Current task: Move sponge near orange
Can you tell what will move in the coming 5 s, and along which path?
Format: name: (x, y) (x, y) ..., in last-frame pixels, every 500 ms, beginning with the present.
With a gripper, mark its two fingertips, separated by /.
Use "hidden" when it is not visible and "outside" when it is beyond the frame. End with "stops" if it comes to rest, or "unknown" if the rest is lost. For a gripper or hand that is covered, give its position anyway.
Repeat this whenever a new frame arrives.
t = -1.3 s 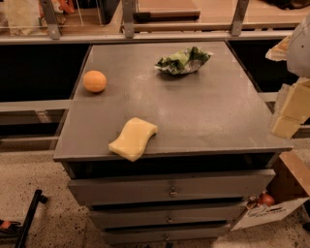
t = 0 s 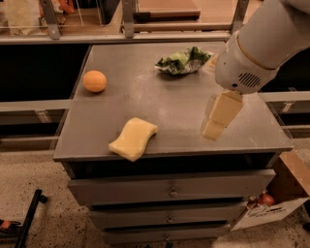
yellow sponge: (133, 139) (133, 139) (133, 139) (133, 139) (133, 139) (133, 139) (133, 139) (134, 138) (132, 136) (131, 133) (131, 132)
robot gripper: (206, 137)/(202, 68) (187, 145)/(187, 80) (168, 153)/(172, 91) (153, 161)/(161, 99) (148, 161)/(157, 97) (144, 160)/(154, 94) (136, 158)/(145, 93) (132, 157)/(135, 96) (130, 154)/(128, 106) (128, 149)/(124, 116) (127, 147)/(124, 120)

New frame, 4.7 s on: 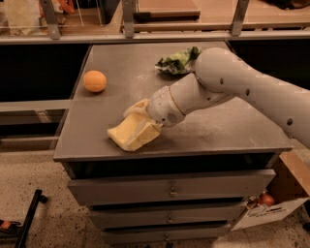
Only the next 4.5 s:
yellow sponge: (131, 132) (133, 131) (140, 127) (144, 105) (143, 84) (142, 82) (138, 77) (133, 73) (128, 71) (127, 68)
robot gripper: (126, 147)/(124, 117) (129, 146)/(126, 119) (135, 142)/(134, 115) (137, 117)/(141, 92) (134, 93)/(139, 71) (132, 90)/(138, 70) (129, 81)/(135, 65) (123, 77)/(131, 63) (118, 75)/(125, 62) (116, 71)/(125, 57)

